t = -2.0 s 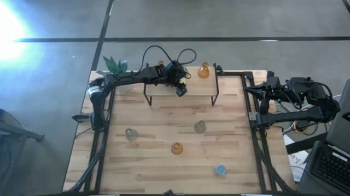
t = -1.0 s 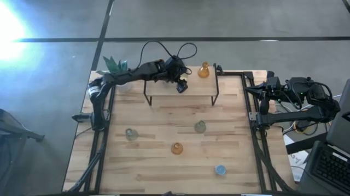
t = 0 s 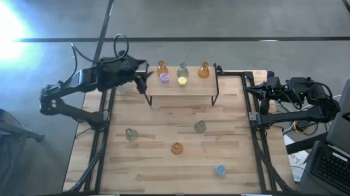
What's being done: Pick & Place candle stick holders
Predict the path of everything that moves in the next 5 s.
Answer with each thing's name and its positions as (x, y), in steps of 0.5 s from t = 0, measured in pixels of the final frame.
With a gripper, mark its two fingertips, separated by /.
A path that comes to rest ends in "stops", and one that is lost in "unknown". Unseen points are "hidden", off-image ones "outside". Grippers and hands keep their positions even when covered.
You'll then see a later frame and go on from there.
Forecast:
robot's left gripper: (143, 59)/(149, 70) (137, 66)/(144, 74) (137, 76)/(142, 83) (126, 72)/(132, 81) (122, 69)/(128, 78) (121, 68)/(128, 78) stops
robot's right gripper: (245, 89)/(245, 89) (245, 89)/(245, 89) (238, 79)/(238, 79) (220, 117)/(220, 117) (233, 140)/(234, 137) (227, 158)/(227, 152) (222, 171)/(222, 160) (222, 180)/(221, 169) (221, 185)/(220, 174) (219, 181)/(218, 173) (217, 162)/(218, 154)

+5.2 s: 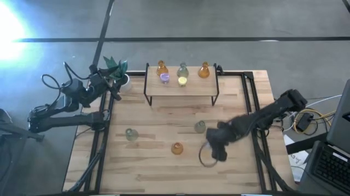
robot's right gripper: (214, 151)/(215, 144) (203, 115)/(206, 108) (200, 92)/(204, 87) (197, 89)/(201, 83) (198, 86)/(202, 82) (198, 86)/(203, 82) (198, 86)/(204, 81) (197, 85)/(203, 80) (197, 84)/(204, 79) (198, 81)/(205, 76) (206, 93)/(210, 88)

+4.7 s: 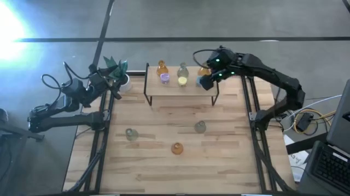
green glass candlestick holder: (200, 127) (200, 127) (200, 127) (200, 127) (200, 127) (200, 127) (200, 127) (200, 127) (200, 125) (200, 124) (200, 119)
robot's right gripper: (200, 83)/(206, 79) (210, 105)/(214, 99) (206, 116)/(211, 112) (203, 123)/(208, 120) (201, 124)/(205, 121) (203, 135)/(207, 132) (204, 133)/(208, 130) (201, 131)/(206, 128) (198, 128)/(204, 124) (198, 123)/(202, 121) (196, 116)/(200, 114)

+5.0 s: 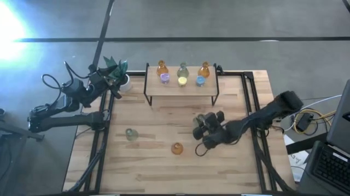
green glass candlestick holder: (199, 121) (210, 92) (208, 88) stops
robot's right gripper: (196, 118)/(200, 116) (208, 89)/(212, 86) (205, 84)/(209, 82) (206, 86)/(209, 84) (206, 83)/(209, 81) (204, 85)/(210, 81) (202, 80)/(211, 75) (201, 82)/(205, 73) (201, 130)/(201, 122) (187, 153)/(187, 145) (178, 153)/(179, 145)

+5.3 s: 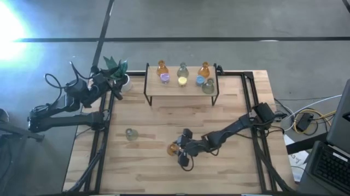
amber glass candlestick holder: (173, 149) (174, 144) (179, 116) (181, 105) (183, 93) (183, 91) (184, 89) (184, 88) (184, 89) stops
robot's right gripper: (171, 152)/(172, 144) (168, 146)/(169, 142) (174, 117)/(176, 114) (180, 91)/(183, 89) (178, 91)/(182, 89) (180, 88)/(183, 86) (181, 85)/(184, 83) (181, 84)/(184, 82) (181, 84)/(184, 82) (183, 85)/(187, 83) (178, 87)/(181, 86)

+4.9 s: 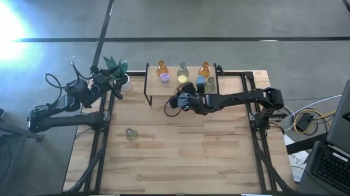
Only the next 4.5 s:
robot's left gripper: (120, 67)/(128, 75) (120, 67)/(128, 75) (120, 67)/(128, 75) (120, 67)/(128, 75) (120, 67)/(128, 75) (120, 67)/(128, 75) (120, 67)/(128, 75) (120, 67)/(128, 75) (120, 67)/(128, 75) (128, 76)/(133, 86)
robot's right gripper: (178, 87)/(182, 85) (178, 87)/(182, 86) (179, 84)/(183, 83) (180, 83)/(184, 82) (181, 82)/(185, 81) (179, 83)/(186, 82) (178, 83)/(187, 80) (177, 83)/(188, 80) (180, 79)/(192, 76) (203, 115)/(210, 105)

